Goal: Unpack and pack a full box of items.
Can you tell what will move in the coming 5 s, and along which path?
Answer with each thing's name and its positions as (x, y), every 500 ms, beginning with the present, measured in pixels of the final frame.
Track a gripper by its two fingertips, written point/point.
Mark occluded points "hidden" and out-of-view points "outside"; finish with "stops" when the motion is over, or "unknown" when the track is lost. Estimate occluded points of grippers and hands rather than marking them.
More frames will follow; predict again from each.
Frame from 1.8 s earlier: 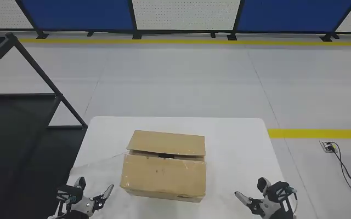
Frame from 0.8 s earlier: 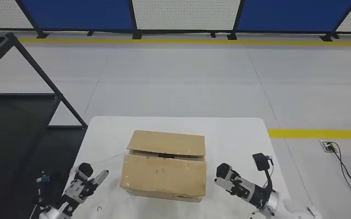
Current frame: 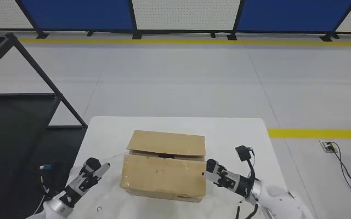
robot's left gripper: (96, 160)/(109, 165) (101, 163)/(113, 167) (109, 169)/(124, 174) (118, 172)/(133, 180) (124, 174)/(138, 184) (116, 170)/(129, 179) (96, 170)/(106, 175) (89, 170)/(97, 174) (86, 174)/(93, 178) (87, 174)/(95, 179) (85, 177)/(93, 181)
robot's right gripper: (203, 175)/(206, 164) (214, 209)/(202, 183) outside/(196, 210) outside outside outside/(195, 207) (190, 177)/(195, 170) (188, 153)/(195, 148) (183, 127)/(195, 125) (181, 128)/(194, 128) (179, 113)/(194, 121)

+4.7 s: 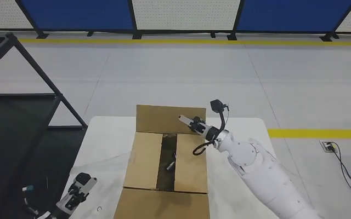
robot's left gripper: (87, 175)/(95, 180) (86, 177)/(94, 181) (86, 174)/(94, 176) (80, 171)/(91, 172) (86, 174)/(97, 179) (95, 177)/(107, 183) (96, 176)/(108, 184) (92, 177)/(110, 190) (95, 175)/(121, 186) (90, 171)/(116, 177) (80, 174)/(103, 175)
robot's right gripper: (180, 117)/(194, 122) (178, 114)/(193, 123) (168, 125)/(176, 128) (159, 146)/(171, 148) (152, 157)/(167, 159) (148, 158)/(160, 163) (144, 153)/(153, 157) (129, 151)/(138, 154) (115, 156)/(126, 156) (113, 157)/(124, 156) (126, 150)/(137, 146)

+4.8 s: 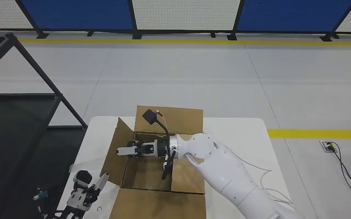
robot's left gripper: (84, 172)/(108, 175) (76, 178)/(101, 176) (76, 182)/(100, 177) (74, 179)/(97, 175) (68, 178)/(92, 178) (63, 179)/(88, 183) (59, 166)/(76, 181) (114, 148)/(124, 163) (140, 153)/(155, 161) (166, 170)/(180, 168) (165, 171)/(185, 166)
robot's right gripper: (119, 152)/(129, 149) (134, 157)/(150, 149) (135, 160)/(152, 150) (134, 164)/(155, 152) (138, 158)/(158, 148) (148, 156)/(165, 148) (162, 151)/(174, 144) (210, 160)/(208, 149) (222, 166)/(220, 156) (225, 169)/(225, 160) (235, 175)/(232, 165)

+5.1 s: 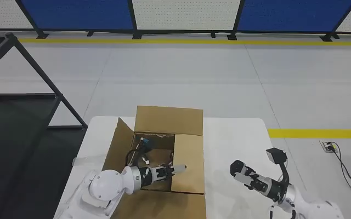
robot's left gripper: (166, 171)/(186, 166) (174, 164)/(192, 158) (191, 153)/(208, 147) (212, 153)/(232, 150) (218, 155)/(239, 150) (207, 142)/(222, 137) (143, 131)/(138, 131) (85, 137)/(64, 137) (54, 157)/(17, 158) (55, 158)/(18, 159) (30, 160)/outside
robot's right gripper: (235, 176)/(232, 166) (235, 192)/(227, 174) (235, 206)/(224, 180) (248, 207)/(234, 179) (230, 210)/(223, 183) (228, 186)/(230, 175) (225, 177)/(229, 173) (210, 176)/(216, 167) (174, 161)/(185, 152) (166, 170)/(181, 157) (154, 174)/(178, 158)

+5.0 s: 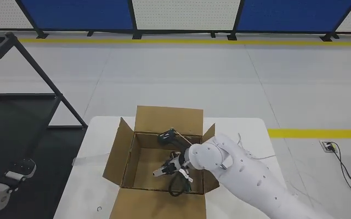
green-handled ratchet wrench: (180, 171) (180, 171) (180, 171) (180, 171) (180, 171) (180, 171) (179, 170) (182, 166) (196, 154) (226, 150) (249, 173)
robot's right gripper: (154, 174)/(178, 158) (156, 171)/(181, 157) (166, 176)/(190, 156) (175, 171)/(189, 160) (178, 172)/(187, 165) (180, 166)/(181, 165) (173, 159)/(174, 159) (175, 155)/(175, 155) (171, 150)/(172, 150) (238, 140)/(239, 140) (247, 172)/(248, 172)

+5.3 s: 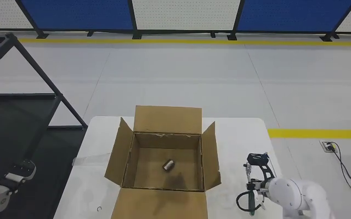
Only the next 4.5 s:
robot's right gripper: (249, 186)/(250, 186) (245, 189)/(246, 189) (241, 188)/(249, 188) (242, 177)/(254, 178) (217, 143)/(242, 136) (160, 154)/(191, 130) (153, 166)/(181, 144) (153, 170)/(178, 148) (156, 173)/(179, 153) (159, 174)/(180, 157)

